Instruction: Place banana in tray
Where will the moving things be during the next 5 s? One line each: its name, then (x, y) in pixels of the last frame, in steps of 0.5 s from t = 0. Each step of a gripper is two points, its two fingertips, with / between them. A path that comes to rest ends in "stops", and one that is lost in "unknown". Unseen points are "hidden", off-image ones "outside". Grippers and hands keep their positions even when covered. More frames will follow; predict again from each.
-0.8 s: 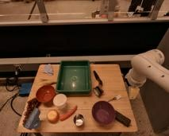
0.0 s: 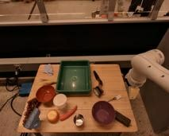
robot's right gripper: (130, 99)/(125, 79) (130, 99)/(125, 79) (128, 98)/(122, 78) (126, 97)/(119, 77) (121, 97)/(113, 77) (114, 96)/(104, 77) (106, 94)/(96, 76) (103, 93)/(93, 75) (99, 92)/(90, 74) (94, 90)/(85, 72) (89, 87)/(80, 70)

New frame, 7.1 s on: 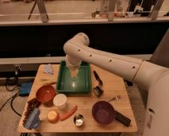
robot's right gripper: (72, 78)/(66, 67) (68, 77)/(64, 68) (69, 75)/(67, 70) (63, 79)/(56, 66) (50, 79)/(43, 65) (49, 78)/(45, 65) (49, 78)/(47, 65) (47, 80)/(47, 65) (46, 80)/(46, 66) (47, 81)/(43, 67) (49, 81)/(42, 69)

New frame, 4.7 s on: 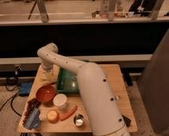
robot's right gripper: (47, 81)/(42, 68) (49, 82)/(41, 70) (51, 83)/(41, 72) (51, 84)/(41, 74) (51, 85)/(41, 75) (51, 86)/(41, 76) (51, 86)/(41, 77) (49, 84)/(42, 78) (47, 79)/(45, 78) (51, 79)/(46, 75) (51, 82)/(40, 74)

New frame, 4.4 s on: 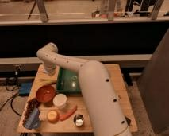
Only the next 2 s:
robot's right gripper: (51, 78)/(48, 75) (50, 82)/(41, 74) (51, 83)/(40, 75) (52, 84)/(41, 75) (51, 85)/(41, 76)

